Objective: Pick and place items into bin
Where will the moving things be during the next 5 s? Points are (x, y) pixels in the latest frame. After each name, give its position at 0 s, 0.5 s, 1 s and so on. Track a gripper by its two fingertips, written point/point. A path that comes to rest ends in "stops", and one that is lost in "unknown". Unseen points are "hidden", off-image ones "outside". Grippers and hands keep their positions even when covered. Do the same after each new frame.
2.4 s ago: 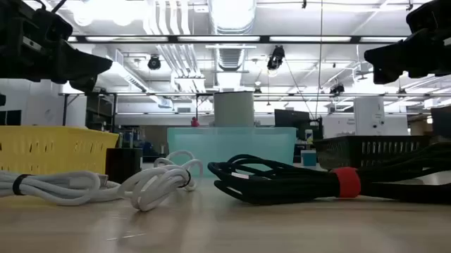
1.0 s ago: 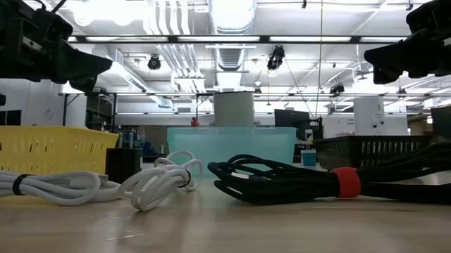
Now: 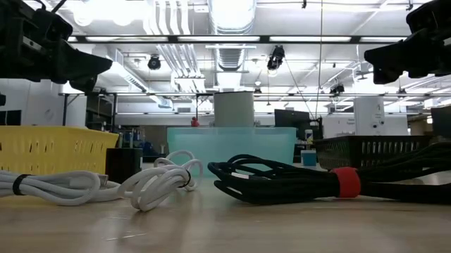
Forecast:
robot's left gripper: (110, 72)/(110, 72) (110, 72)/(110, 72) (110, 72)/(110, 72) (110, 72)/(110, 72) (110, 72)/(110, 72) (110, 72)/(110, 72) (110, 72)/(110, 72) (111, 69)/(111, 69) (111, 66)/(111, 66) (122, 75)/(121, 74) (131, 46)/(129, 38)
robot's right gripper: (364, 57)/(364, 57) (364, 57)/(364, 57) (364, 57)/(364, 57) (364, 57)/(364, 57) (364, 57)/(364, 57) (364, 57)/(364, 57) (364, 57)/(364, 57) (364, 57)/(364, 57) (364, 52)/(364, 52) (350, 58)/(349, 59) (332, 51)/(334, 54)

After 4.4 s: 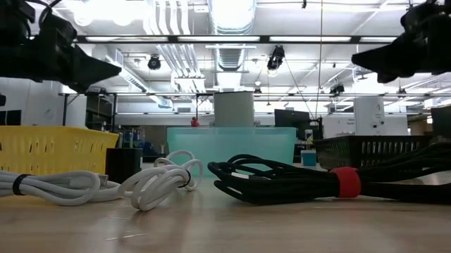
robot's left gripper: (120, 77)/(120, 77) (130, 52)/(129, 45) (136, 53)/(135, 46) (137, 49)/(136, 42) (137, 47)/(136, 40) (138, 49)/(137, 44) stops
robot's right gripper: (351, 59)/(350, 60) (337, 50)/(336, 55) (320, 62)/(322, 62) (318, 94)/(320, 94) (298, 104)/(298, 103) (302, 134)/(298, 132) (300, 134)/(298, 132) (306, 143)/(300, 140) (307, 150)/(301, 147) (313, 158)/(307, 154) (309, 158)/(305, 155)

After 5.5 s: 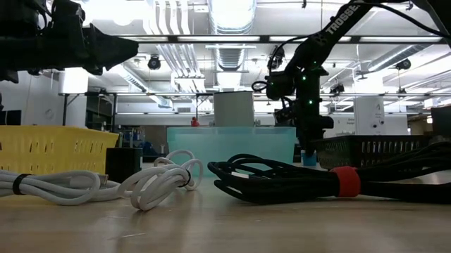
small blue charger: (309, 158) (316, 141) (322, 120) (327, 108) (338, 130) (342, 148) hidden hidden hidden hidden hidden
robot's right gripper: (308, 157)/(305, 156) (318, 148)/(316, 148) (319, 116)/(318, 117) (326, 101)/(321, 104) (342, 129)/(335, 130) (347, 149)/(338, 149) (332, 131)/(325, 133) (311, 64)/(312, 78) (380, 57)/(393, 69) outside outside

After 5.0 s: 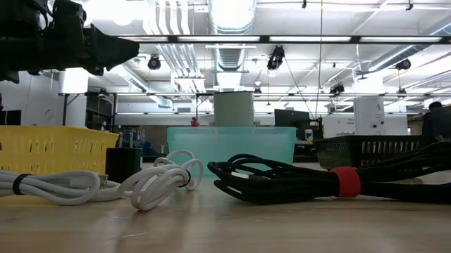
robot's right gripper: outside outside outside outside outside outside outside outside outside outside (335, 76)/(335, 76)

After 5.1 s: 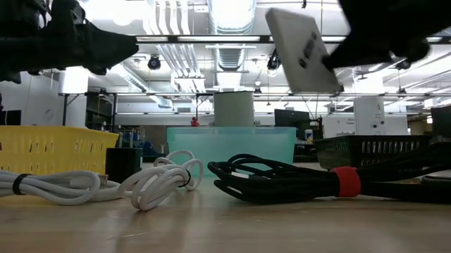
white product box: (304, 53) (265, 49) (257, 47) (251, 46) (250, 46) (250, 46) (248, 49) (240, 62) (220, 67) (176, 53) (141, 63)
robot's left gripper: (139, 46)/(136, 39) (134, 30)/(120, 22) (173, 32)/(166, 25) (213, 45)/(212, 39) (228, 37)/(229, 29) (232, 30)/(234, 26) (233, 29)/(233, 29) (227, 45)/(227, 45) (213, 43)/(213, 43) (169, 32)/(168, 30) (146, 54)/(146, 53)
robot's right gripper: (321, 64)/(321, 64) (284, 58)/(284, 58) (273, 48)/(273, 48) (273, 49)/(273, 49) (273, 49)/(273, 49) (273, 49)/(273, 49) (272, 50)/(272, 50) (268, 50)/(274, 45) (279, 46)/(284, 40) (293, 48)/(295, 41) (294, 46)/(296, 40)

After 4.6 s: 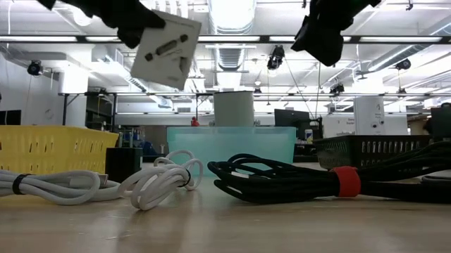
white product box: (166, 50) (135, 66) (86, 73) (55, 84) (44, 102) (35, 119) (34, 134) (26, 140) (21, 141) stops
robot's left gripper: (165, 26)/(164, 24) (144, 55)/(144, 54) (113, 48)/(111, 46) (75, 73)/(73, 72) (61, 94)/(58, 93) (70, 107)/(60, 102) (77, 104)/(58, 98) (100, 97)/(88, 96) (132, 109)/(137, 110) (128, 126)/(139, 128) (117, 146)/(128, 150)
robot's right gripper: (294, 48)/(296, 42) (295, 46)/(296, 40) (295, 46)/(296, 41) (295, 46)/(296, 41) (295, 47)/(296, 42) (296, 49)/(297, 44) (296, 49)/(297, 45) (296, 50)/(298, 45) (300, 59)/(302, 55) (308, 72)/(310, 67) (313, 78)/(314, 73)

